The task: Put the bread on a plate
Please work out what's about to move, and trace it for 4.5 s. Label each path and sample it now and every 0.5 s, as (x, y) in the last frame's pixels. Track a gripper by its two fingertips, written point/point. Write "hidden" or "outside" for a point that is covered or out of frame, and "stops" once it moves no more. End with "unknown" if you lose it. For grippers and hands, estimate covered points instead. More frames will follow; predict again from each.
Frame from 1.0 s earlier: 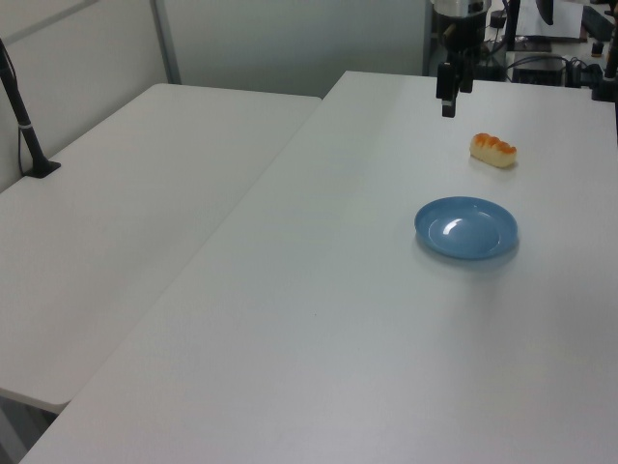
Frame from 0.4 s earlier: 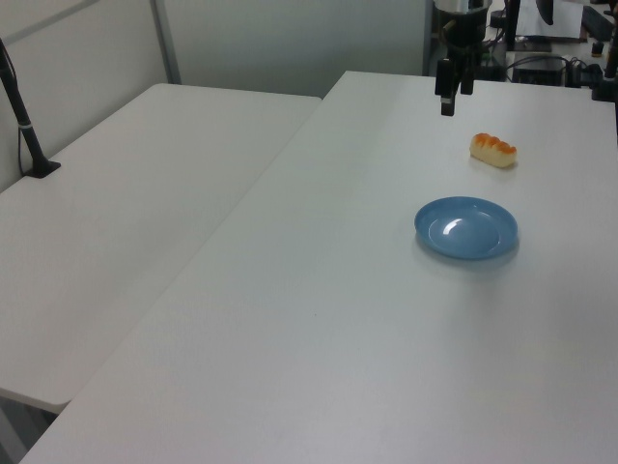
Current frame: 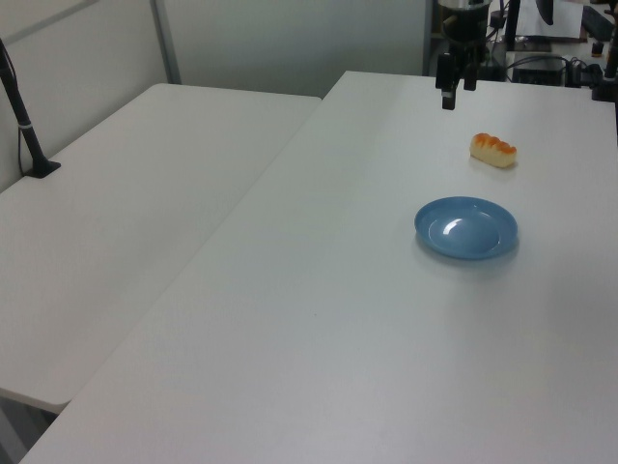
bread roll: (493, 151) (493, 151) (493, 151) (493, 151) (493, 150) (462, 151) (446, 176) (454, 204) (460, 221) (463, 223)
gripper: (469, 92)/(450, 111) (478, 87)/(456, 103) (482, 116)/(457, 131) (502, 142)/(479, 158) (497, 153)/(485, 162) (464, 158)/(459, 162) (433, 189)/(426, 196) (448, 215)/(441, 225) (464, 212)/(452, 234) (456, 131)/(438, 153)

